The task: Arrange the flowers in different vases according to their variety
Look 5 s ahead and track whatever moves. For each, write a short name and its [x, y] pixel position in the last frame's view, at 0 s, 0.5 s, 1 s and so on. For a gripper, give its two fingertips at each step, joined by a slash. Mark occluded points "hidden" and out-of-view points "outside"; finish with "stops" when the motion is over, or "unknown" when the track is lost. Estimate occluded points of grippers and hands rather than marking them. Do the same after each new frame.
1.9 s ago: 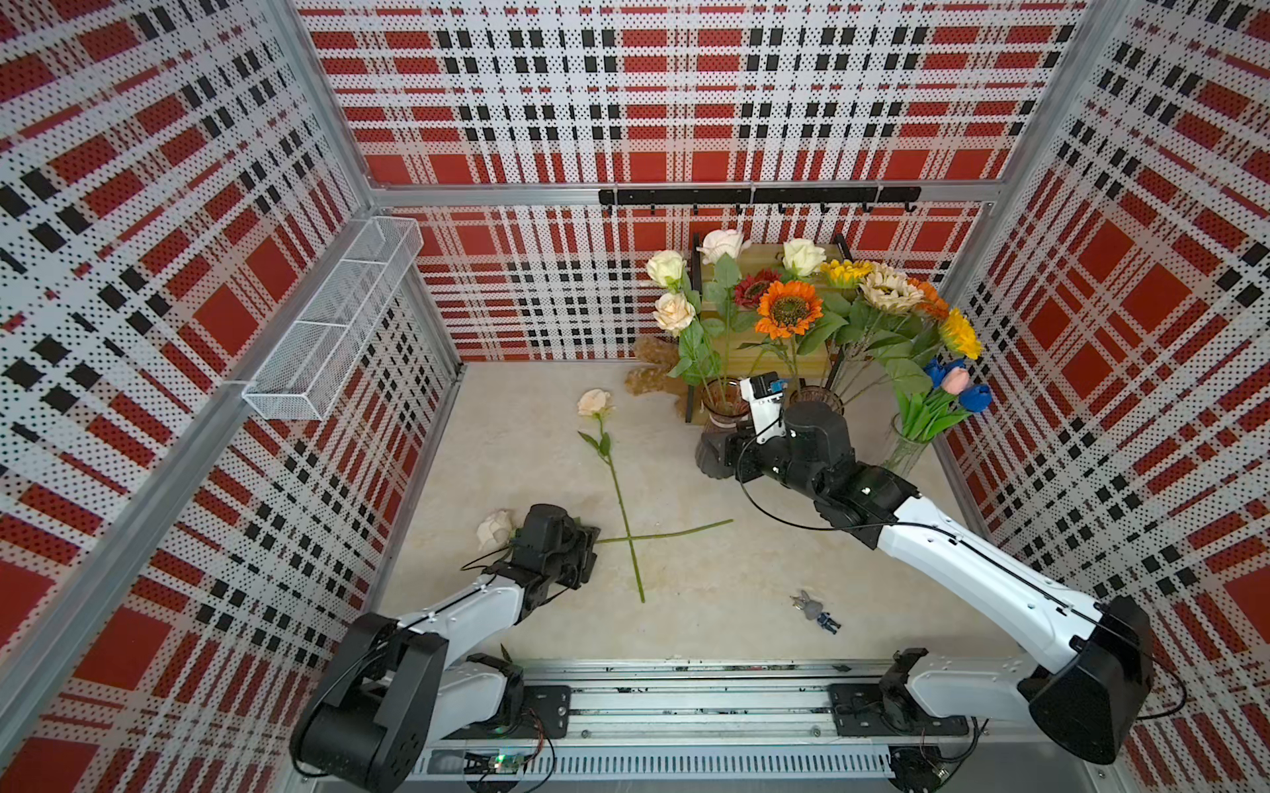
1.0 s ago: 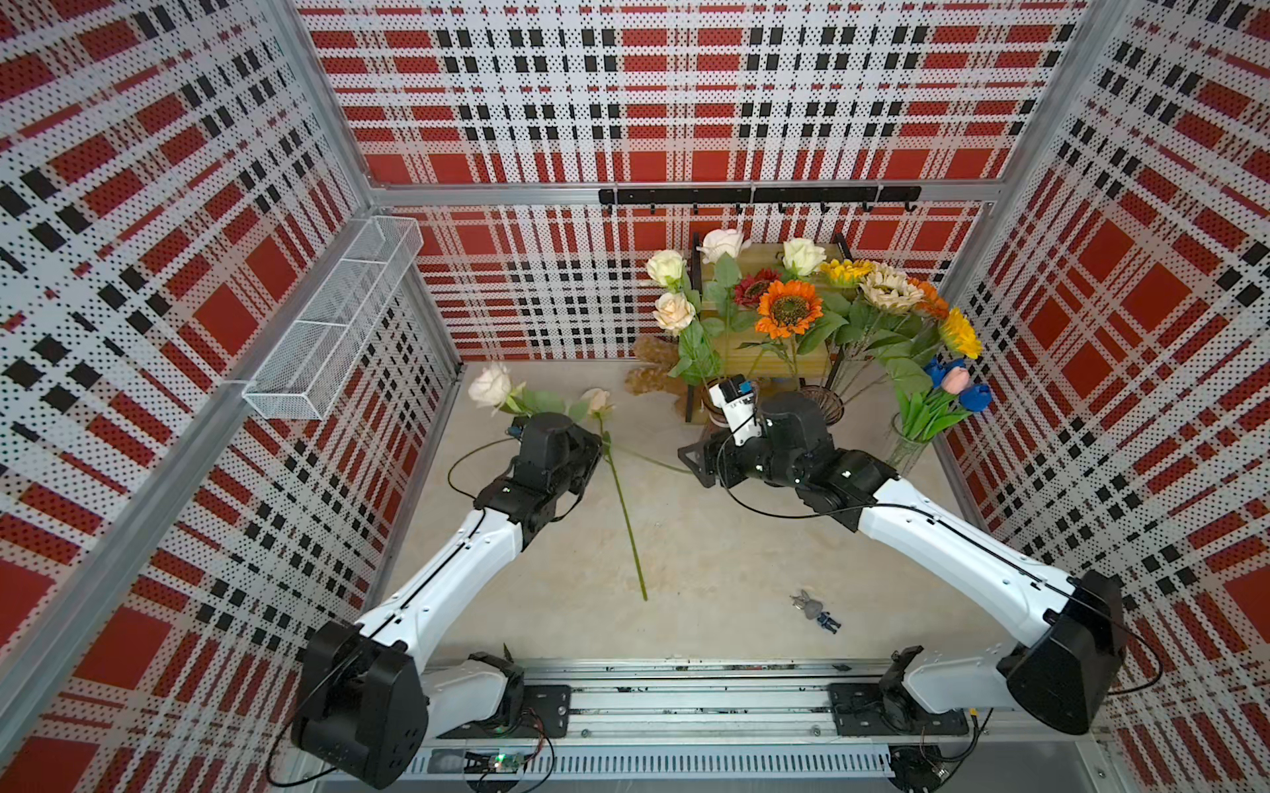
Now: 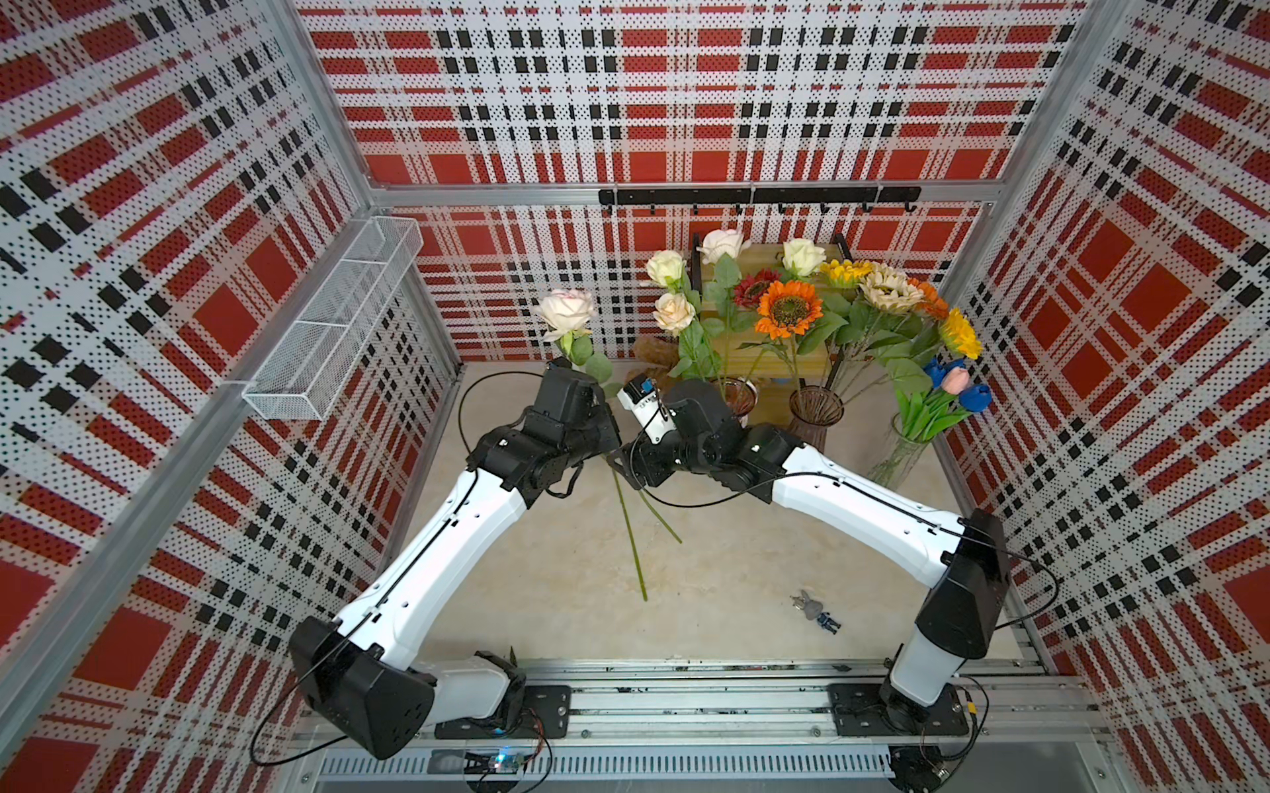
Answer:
pale pink rose: [605, 412] [608, 412] [617, 405] [650, 365] [735, 266] [756, 272] [777, 268] [752, 301] [721, 338] stops
robot's left gripper: [605, 426]/[605, 426] [610, 426]/[611, 426] [596, 433]/[628, 420] [545, 468]/[583, 448] [573, 515]/[603, 501] [589, 476]/[616, 465] [591, 482]/[618, 472] [592, 481]/[618, 471] [594, 479]/[620, 470] [612, 466]/[634, 461] [610, 484]/[627, 482]
robot's right gripper: [608, 462]/[640, 438] [610, 457]/[633, 440] [614, 451]/[617, 449] [637, 413]/[640, 411] [712, 319]/[716, 317] [724, 325]/[728, 323] [740, 301]/[745, 300] [719, 356]/[735, 351] [720, 387]/[769, 380] [754, 431]/[804, 428] [758, 442]/[808, 439]

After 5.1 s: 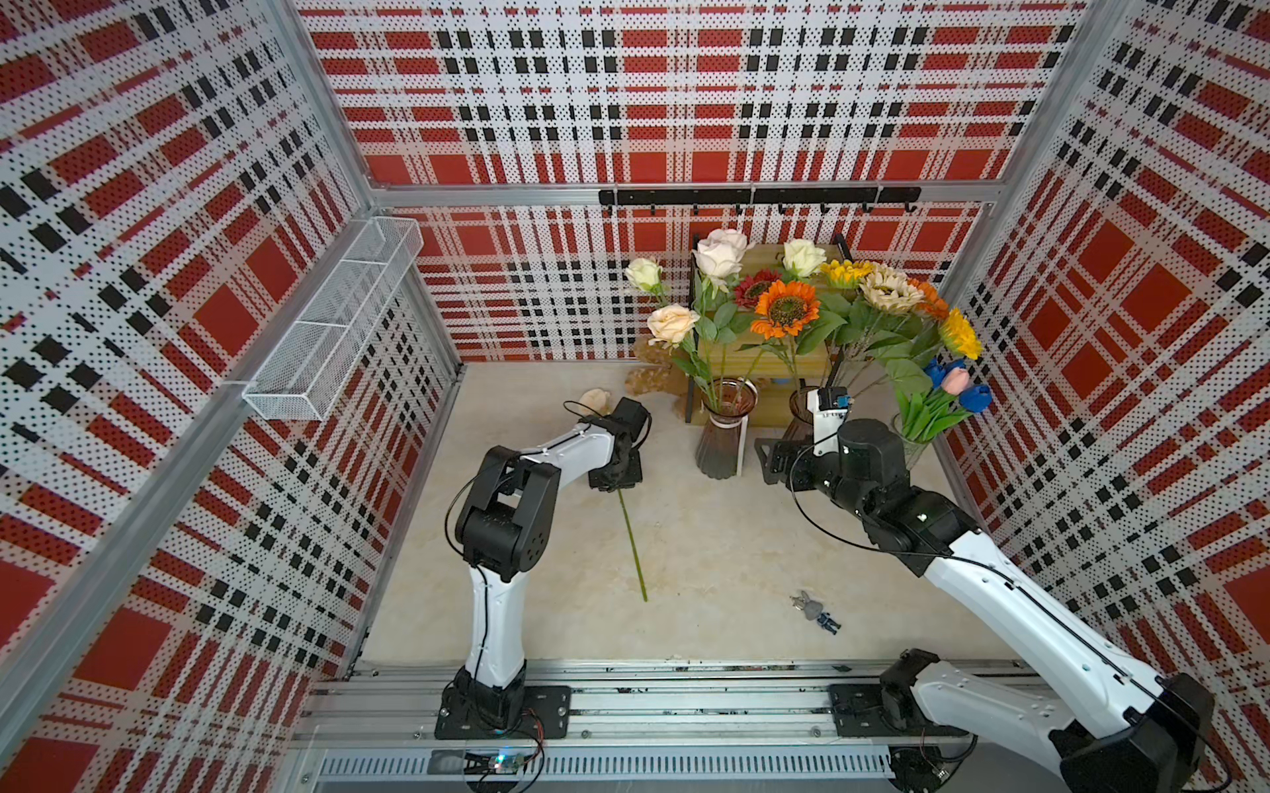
peach rose: [615, 488] [609, 476] [587, 412] [611, 416] [619, 416] [622, 406] [647, 348] [731, 272] [743, 279] [729, 318] [722, 338]
robot's left gripper: [613, 485]/[625, 483] [611, 465]/[612, 465] [592, 414]/[593, 414] [616, 423]/[617, 423] [624, 425]/[626, 425] [607, 423]/[643, 422] [506, 444]/[558, 427] [510, 464]/[560, 446] [508, 465]/[558, 446] stops
robot's right gripper: [758, 442]/[808, 439] [725, 465]/[769, 458] [654, 475]/[685, 459] [630, 469]/[651, 453] [622, 456]/[637, 445] [617, 445]/[618, 444] [637, 393]/[640, 391] [729, 319]/[734, 317] [740, 321]/[745, 320] [711, 372]/[744, 363] [721, 396]/[773, 387]

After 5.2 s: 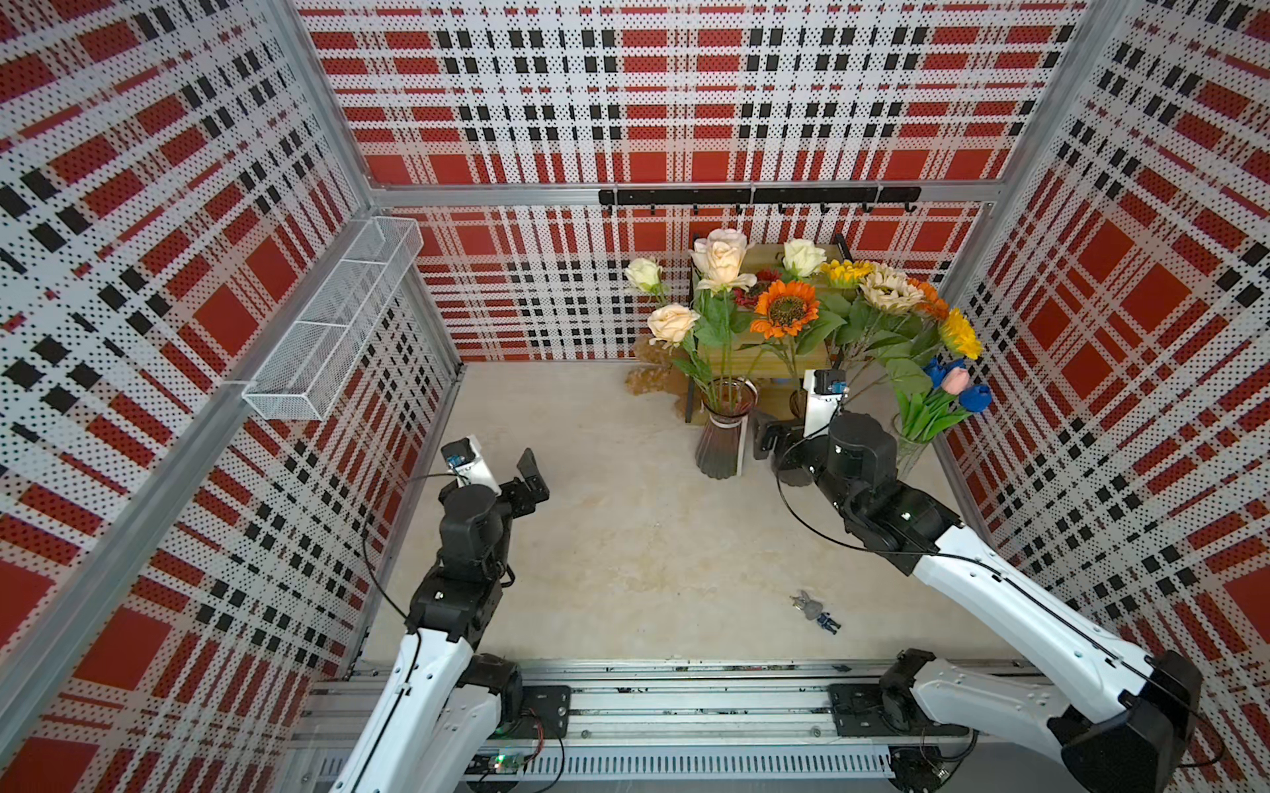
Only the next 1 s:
robot's left gripper: [475, 470]/[529, 452] [460, 508]/[509, 484] [472, 475]/[521, 458]
robot's right gripper: [753, 410]/[808, 406] [841, 446]/[898, 460] [848, 468]/[900, 479]

